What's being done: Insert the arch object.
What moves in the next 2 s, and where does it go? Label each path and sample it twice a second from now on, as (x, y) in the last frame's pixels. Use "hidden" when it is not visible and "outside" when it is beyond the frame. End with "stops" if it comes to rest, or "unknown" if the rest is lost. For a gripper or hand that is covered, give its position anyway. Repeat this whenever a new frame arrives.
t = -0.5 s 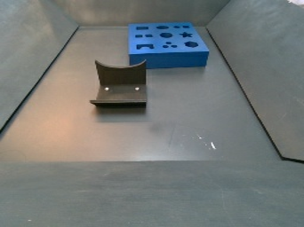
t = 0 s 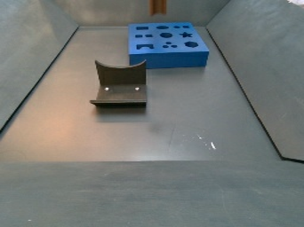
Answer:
brown arch peg: (158, 7) (151, 18) (147, 21) (145, 22) (143, 23)

